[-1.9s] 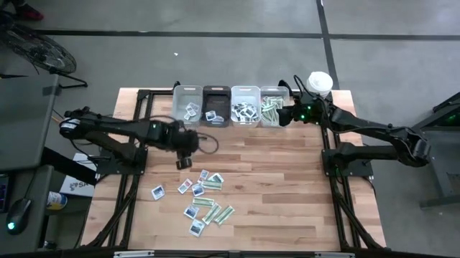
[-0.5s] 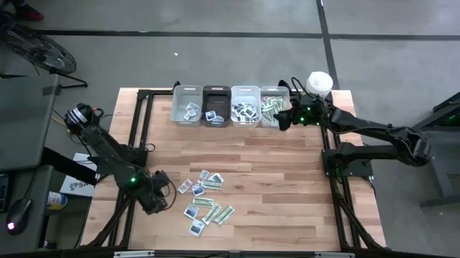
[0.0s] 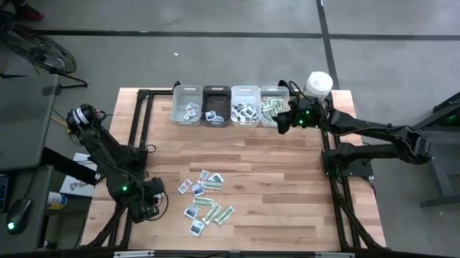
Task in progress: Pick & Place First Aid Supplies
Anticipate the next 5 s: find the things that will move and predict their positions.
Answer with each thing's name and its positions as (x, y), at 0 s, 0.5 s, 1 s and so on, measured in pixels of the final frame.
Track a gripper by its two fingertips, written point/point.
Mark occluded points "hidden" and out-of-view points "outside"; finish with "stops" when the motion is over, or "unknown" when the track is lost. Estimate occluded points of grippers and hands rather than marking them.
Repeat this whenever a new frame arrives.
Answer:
blue and white square packet: (158, 192) hidden hidden hidden hidden hidden (228, 136) (226, 120) (223, 103) hidden hidden
robot's left gripper: (157, 193)/(158, 199) (157, 195)/(158, 202) (157, 196)/(158, 200) (157, 198)/(157, 198) (173, 188)/(173, 188) (209, 158)/(209, 158) (229, 132)/(229, 132) (229, 118)/(229, 118) (217, 105)/(217, 105) (212, 107)/(212, 107) (212, 108)/(212, 108)
robot's right gripper: (272, 118)/(276, 115) (272, 118)/(276, 115) (272, 117)/(277, 115) (271, 119)/(276, 116) (265, 118)/(268, 115) (261, 132)/(261, 126) (255, 123)/(254, 122) (249, 119)/(249, 118) (250, 112)/(251, 112) stops

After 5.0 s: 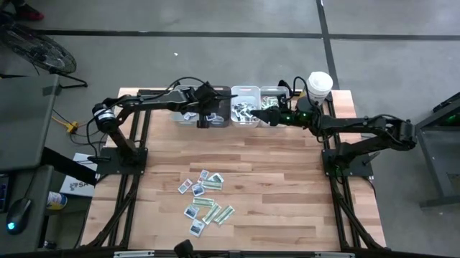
small red and white packet: (185, 186) (185, 186) (185, 186) (185, 186) (185, 186) (185, 186) (185, 186) (185, 186) (187, 186) (189, 185) (195, 174)
robot's left gripper: (212, 108)/(212, 108) (213, 104)/(213, 111) (200, 115)/(199, 123) (189, 147)/(188, 154) (185, 172)/(184, 180) (180, 185)/(181, 192) (179, 186)/(182, 192) (180, 187)/(183, 192) (184, 190)/(184, 190) (185, 189)/(185, 189) (194, 180)/(194, 180)
robot's right gripper: (250, 112)/(251, 111) (250, 115)/(250, 114) (256, 119)/(256, 116) (267, 123)/(267, 120) (272, 127)/(273, 122) (273, 127)/(273, 123) (273, 128)/(274, 124) (273, 129)/(274, 125) (274, 132)/(276, 128) stops

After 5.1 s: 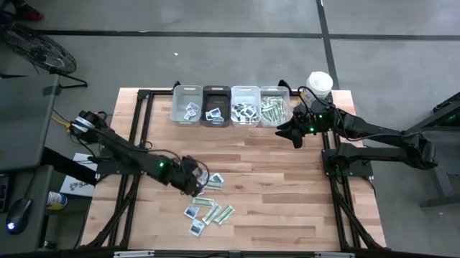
small red and white packet: (196, 173) (199, 144) hidden hidden hidden (191, 110) stops
robot's left gripper: (196, 178)/(196, 178) (200, 151)/(200, 151) (197, 124)/(197, 124) (186, 105)/(186, 105) (187, 107)/(187, 107) (184, 110)/(187, 110) (185, 106)/(188, 109) (195, 125)/(196, 129) (199, 151)/(197, 156) (206, 161)/(202, 169) (208, 164)/(204, 172)
robot's right gripper: (275, 133)/(276, 128) (275, 131)/(277, 127) (275, 129)/(277, 124) (275, 125)/(278, 121) (275, 124)/(279, 120) (275, 125)/(278, 121) stops

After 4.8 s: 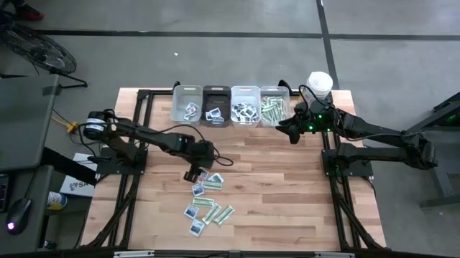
robot's left gripper: (208, 163)/(205, 172) (206, 165)/(203, 174) (202, 168)/(201, 172) (200, 173)/(200, 173) (202, 172)/(202, 172) (203, 170)/(203, 170) (199, 156)/(199, 156) (187, 119)/(187, 119) (183, 105)/(183, 105) stops

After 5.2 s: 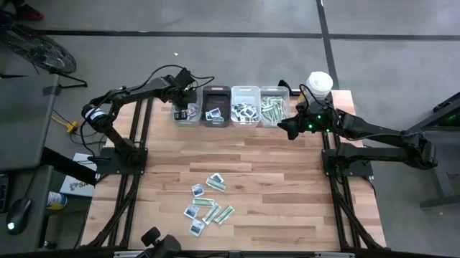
green and white wrapped bandage: (216, 185) (216, 185) (216, 185) (216, 185) (216, 185) (216, 185) (217, 186) (219, 188) (231, 171) (245, 148) (259, 126)
robot's left gripper: (186, 103)/(186, 106) (191, 105)/(190, 108) (197, 130)/(197, 134) (205, 164)/(206, 168) (207, 177)/(210, 179) (206, 179)/(209, 181) (207, 183)/(210, 185) (210, 184)/(210, 184) (229, 169)/(229, 169) (244, 144)/(244, 144) (252, 121)/(252, 121)
robot's right gripper: (277, 124)/(281, 122) (277, 125)/(281, 121) (277, 127)/(280, 122) (277, 134)/(279, 129) (281, 139)/(284, 133) (289, 149)/(292, 144) (291, 158)/(294, 151) (293, 167)/(296, 161) (282, 172)/(282, 164) (278, 170)/(276, 162) (271, 137)/(272, 128)

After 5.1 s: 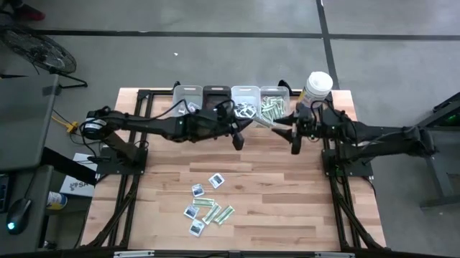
green and white wrapped bandage: (262, 121) (264, 122) (264, 121) (266, 120) (266, 118) (272, 110) (274, 108) (271, 113) stops
robot's left gripper: (252, 120)/(252, 120) (254, 118)/(254, 118) (254, 118)/(254, 118) (255, 119)/(255, 119) (255, 119)/(255, 119) (248, 108)/(251, 116) (214, 89)/(219, 100) (204, 93)/(207, 104) (197, 97)/(201, 108) (198, 112)/(201, 122) (200, 152)/(201, 162)
robot's right gripper: (271, 131)/(272, 123) (262, 131)/(263, 120) (262, 126)/(263, 119) (266, 123)/(266, 120) (268, 122)/(268, 122) (271, 117)/(271, 117) (281, 107)/(281, 107) (275, 112)/(275, 112) (279, 111)/(281, 112) (280, 106)/(285, 105) (281, 108)/(284, 105)

